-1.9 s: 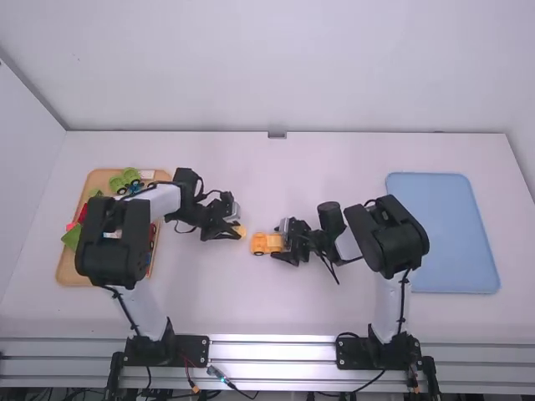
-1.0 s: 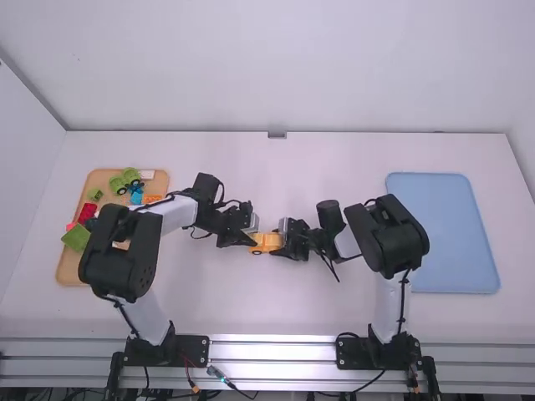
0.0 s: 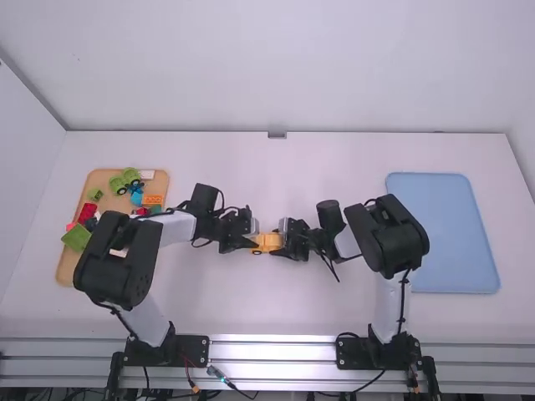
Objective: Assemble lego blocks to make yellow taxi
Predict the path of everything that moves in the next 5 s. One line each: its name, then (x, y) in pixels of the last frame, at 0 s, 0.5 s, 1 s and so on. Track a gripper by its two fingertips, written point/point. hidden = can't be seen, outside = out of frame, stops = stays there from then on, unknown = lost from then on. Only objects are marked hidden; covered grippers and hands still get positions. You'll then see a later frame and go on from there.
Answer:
robot's left gripper: (257, 235)/(257, 243) (257, 236)/(257, 243) (259, 239)/(258, 246) (259, 229)/(258, 260) (261, 233)/(261, 233) (261, 238)/(261, 238) (264, 240)/(264, 240) (267, 237)/(267, 237) (254, 219)/(255, 225) (216, 180)/(233, 202) (211, 181)/(230, 201)

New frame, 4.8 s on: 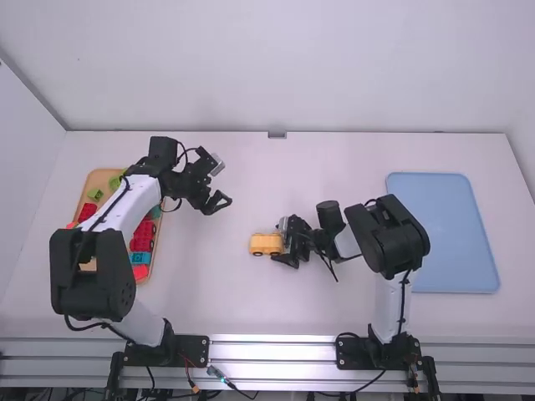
robot's left gripper: (211, 181)/(230, 201) (211, 181)/(230, 201) (208, 177)/(228, 197) (163, 174)/(194, 181) (128, 187)/(160, 179) (136, 193)/(163, 176) (141, 203)/(157, 178) (144, 204)/(154, 182) (148, 209)/(155, 189) (150, 207)/(154, 194) (148, 208)/(152, 195)
robot's right gripper: (272, 257)/(277, 228) (282, 259)/(289, 230) (296, 253)/(308, 224) (301, 244)/(316, 215) (304, 243)/(319, 214) (309, 240)/(325, 212) stops

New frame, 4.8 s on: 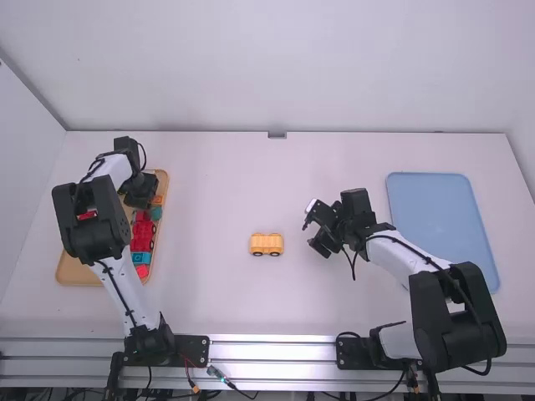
orange lego block: (152, 200) (152, 200) (151, 200) (166, 189) (181, 178) (205, 179) (234, 190) (263, 201) (270, 206) (273, 209) (275, 212)
robot's left gripper: (148, 208)/(152, 195) (148, 209)/(152, 197) (149, 203)/(150, 201) (146, 198)/(148, 193) (160, 168)/(163, 164) (228, 175)/(232, 175) (258, 185)/(261, 187) (271, 196)/(272, 199) (279, 203)/(280, 207) stops
robot's right gripper: (309, 241)/(325, 213) (309, 241)/(325, 213) (309, 241)/(325, 214) (303, 233)/(321, 206) (295, 224)/(314, 200) (286, 228)/(297, 202) (282, 231)/(284, 204) (282, 225)/(282, 206) (278, 227)/(278, 210) (278, 226)/(278, 211) (274, 228)/(273, 213)

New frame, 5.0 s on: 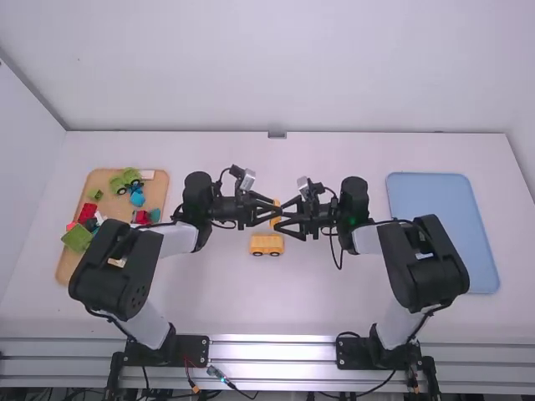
orange lego block: (275, 212) (276, 211) (278, 211) (279, 210) (291, 214) (303, 217) (312, 227) (313, 238) (307, 246) stops
robot's left gripper: (280, 206)/(281, 209) (281, 206)/(282, 210) (281, 205)/(282, 211) (269, 193)/(278, 201) (236, 184)/(248, 181) (202, 182)/(228, 178) (185, 182)/(215, 182) stops
robot's right gripper: (274, 228)/(273, 213) (273, 224)/(273, 216) (273, 222)/(273, 217) (275, 217)/(276, 212) (286, 215)/(290, 212) (297, 222)/(303, 218) (319, 242)/(322, 236) (316, 243)/(317, 236) (312, 252)/(312, 245) (314, 249)/(314, 238) (314, 257)/(315, 227)

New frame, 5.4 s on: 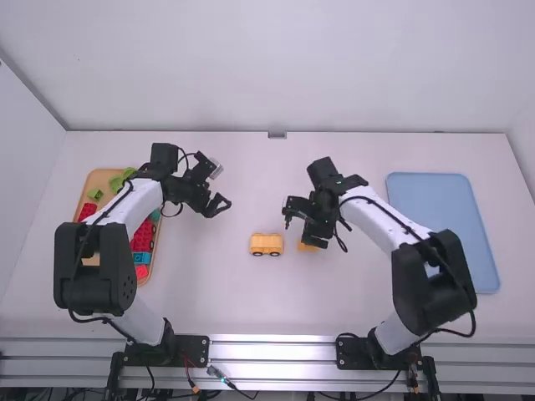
orange lego block: (308, 245) (308, 245) (308, 245) (308, 245) (308, 244) (308, 244) (308, 244) (308, 243) (306, 239) (298, 236) (289, 239)
robot's left gripper: (209, 187)/(229, 204) (242, 203)/(247, 235) (258, 219)/(261, 251) (258, 220)/(261, 252) (258, 220)/(261, 251) (258, 220)/(261, 251) (258, 220)/(261, 251) (258, 220)/(261, 251) (257, 220)/(260, 251) (260, 226)/(262, 257) (264, 235)/(264, 258)
robot's right gripper: (307, 242)/(311, 210) (308, 249)/(313, 217) (308, 254)/(313, 222) (310, 259)/(314, 228) (309, 255)/(311, 232) (310, 252)/(312, 232) (311, 250)/(312, 235) (311, 246)/(312, 239) (310, 242)/(311, 235) (301, 238)/(301, 231) (294, 243)/(293, 236)

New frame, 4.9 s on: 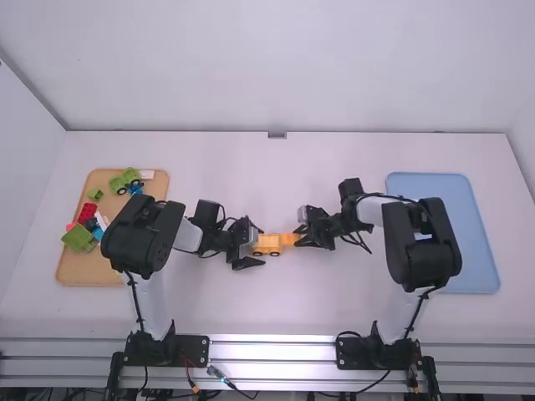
orange lego block: (291, 239) (284, 239) (277, 238) (270, 238) (269, 239) stops
robot's right gripper: (295, 242)/(294, 235) (291, 242)/(290, 235) (277, 237)/(276, 229) (273, 241)/(273, 234) (271, 243)/(271, 236) (270, 243)/(269, 235) (269, 243)/(269, 236) (268, 244)/(269, 236) (268, 244)/(268, 236) (267, 244)/(268, 236) (268, 249)/(268, 238)

